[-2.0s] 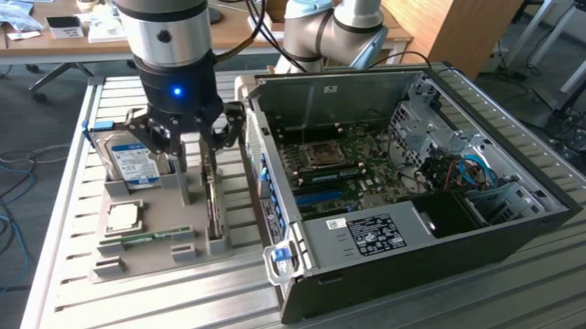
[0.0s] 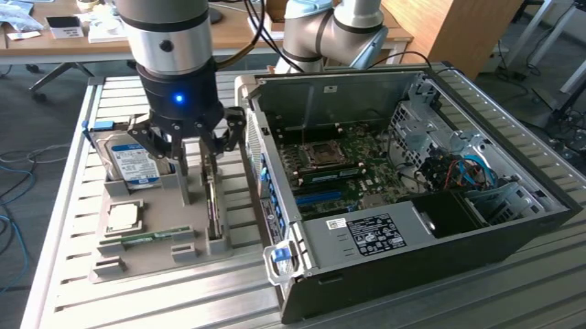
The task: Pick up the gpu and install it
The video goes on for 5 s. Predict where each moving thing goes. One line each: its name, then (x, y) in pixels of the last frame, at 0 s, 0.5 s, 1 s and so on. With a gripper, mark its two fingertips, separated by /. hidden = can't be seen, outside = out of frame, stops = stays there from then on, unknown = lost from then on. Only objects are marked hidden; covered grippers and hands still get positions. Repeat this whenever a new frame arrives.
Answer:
gripper: (214, 171)/(187, 174) (217, 170)/(190, 173) (217, 171)/(190, 174) (217, 175)/(191, 177) (218, 178)/(191, 181) (218, 181)/(192, 184) (219, 181)/(193, 184) (219, 184)/(194, 187) (220, 186)/(195, 189) (221, 190)/(196, 193) (221, 193)/(197, 196)

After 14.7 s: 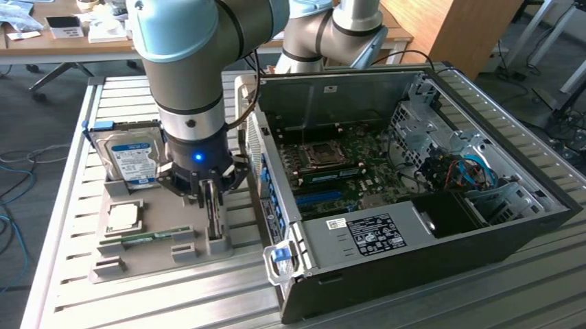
slim graphics card: (212, 207) (212, 207) (212, 207) (213, 207) (213, 207) (213, 205) (213, 203) (212, 200) (212, 198) (211, 196) (211, 193)
gripper: (221, 204)/(203, 206) (217, 204)/(207, 206) (217, 204)/(207, 206) (217, 204)/(207, 206) (217, 204)/(207, 206) (217, 204)/(207, 206) (217, 203)/(207, 205) (217, 199)/(206, 201) (216, 195)/(205, 196) (215, 191)/(205, 193) (215, 187)/(204, 189)

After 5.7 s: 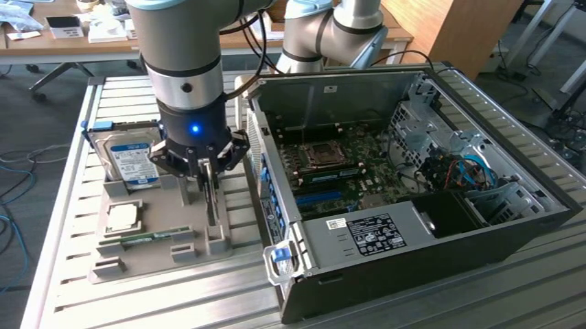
slim graphics card: (210, 190) (209, 188) (209, 186) (208, 182) (207, 176) (206, 170) (205, 163) (204, 155) (203, 148) (202, 140) (201, 136)
gripper: (215, 187)/(204, 189) (215, 187)/(204, 189) (214, 184)/(203, 186) (214, 180)/(203, 182) (213, 174)/(202, 176) (212, 167)/(200, 169) (211, 161)/(199, 162) (210, 154)/(198, 155) (209, 146)/(197, 148) (208, 139)/(195, 140) (208, 138)/(195, 139)

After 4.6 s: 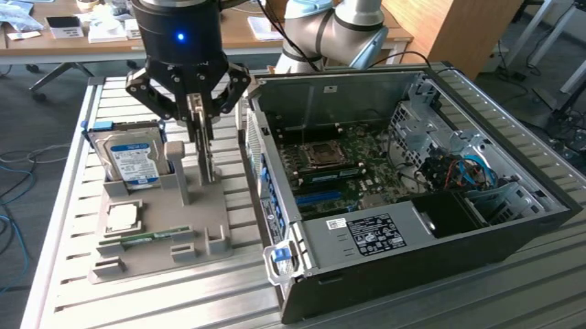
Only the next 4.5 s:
slim graphics card: (201, 139) (201, 135) (201, 132) (200, 127) (199, 121) (198, 115) (198, 111) (200, 111) (204, 110) (213, 109)
gripper: (208, 138)/(195, 139) (208, 138)/(195, 139) (208, 135)/(195, 136) (207, 128)/(194, 129) (206, 120)/(192, 122) (206, 114)/(191, 116) (205, 113)/(191, 114) (206, 113)/(192, 114) (211, 112)/(197, 113) (220, 111)/(206, 112)

